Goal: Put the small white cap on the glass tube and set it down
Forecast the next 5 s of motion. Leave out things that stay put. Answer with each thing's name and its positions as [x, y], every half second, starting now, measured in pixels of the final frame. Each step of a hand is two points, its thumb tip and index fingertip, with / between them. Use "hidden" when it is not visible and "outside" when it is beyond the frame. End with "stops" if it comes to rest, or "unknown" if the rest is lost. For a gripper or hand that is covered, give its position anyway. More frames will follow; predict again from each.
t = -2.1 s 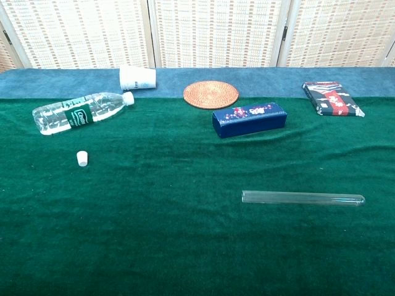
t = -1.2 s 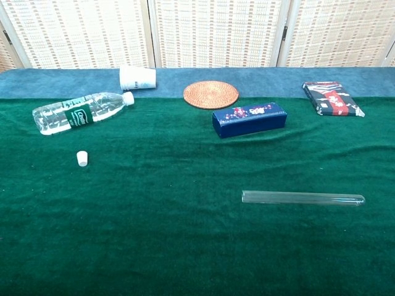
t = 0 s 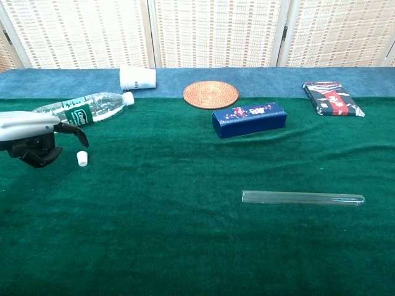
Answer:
small white cap: [82, 158] [82, 160] [80, 165] [78, 168] [78, 166] [78, 166] [78, 166] [79, 166] [77, 152] [67, 130] [56, 127]
left robot hand: [60, 149]/[87, 146] [60, 153]/[84, 153] [56, 159]/[81, 159] [52, 162]/[79, 160] [55, 157]/[82, 149] [65, 174]/[84, 156] [71, 171]/[83, 158] [74, 167]/[83, 158] [73, 153]/[80, 145] [61, 131]/[70, 122] [49, 129]/[57, 119]

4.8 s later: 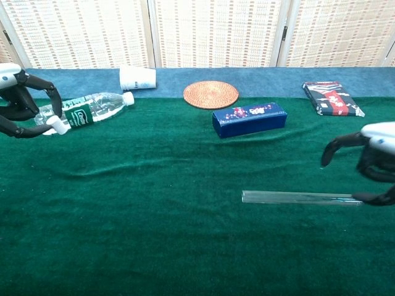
small white cap: [57, 125] [53, 131] [52, 132] [50, 129] [56, 95] [83, 74] [104, 75] [111, 78] [113, 80] stops
clear glass test tube: [302, 198] [302, 198] [302, 198] [297, 195] [261, 159] [206, 138] [180, 130] [173, 128] [170, 129] [169, 129] [167, 129]
left robot hand: [51, 126]/[59, 117] [46, 133]/[54, 123] [45, 134]/[53, 124] [43, 130]/[51, 120] [48, 97]/[56, 85] [73, 76]/[81, 63] [95, 77]/[104, 64] [102, 80]/[111, 67] [104, 82]/[112, 69] stops
right robot hand: [353, 196]/[323, 165] [310, 208]/[295, 189] [302, 206]/[290, 191] [295, 203]/[286, 190] [261, 168]/[256, 151] [208, 147]/[206, 132] [180, 139]/[181, 125] [175, 138]/[175, 124] [172, 139]/[172, 125] [170, 140]/[170, 126] [168, 139]/[168, 126]

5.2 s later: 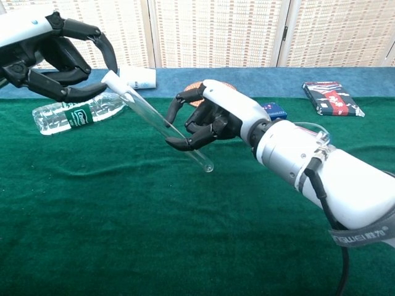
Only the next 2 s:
small white cap: [115, 83] [121, 88] [118, 94] [164, 148] [183, 163]
clear glass test tube: [165, 129] [161, 128] [167, 129] [220, 148] [235, 160]
left robot hand: [106, 85]/[115, 72] [111, 89]/[120, 75] [107, 96]/[130, 62] [70, 120]/[95, 52] [39, 127]/[62, 62]
right robot hand: [167, 139]/[167, 126] [163, 138]/[164, 125] [165, 137]/[167, 124] [215, 154]/[213, 142] [235, 164]/[219, 150]

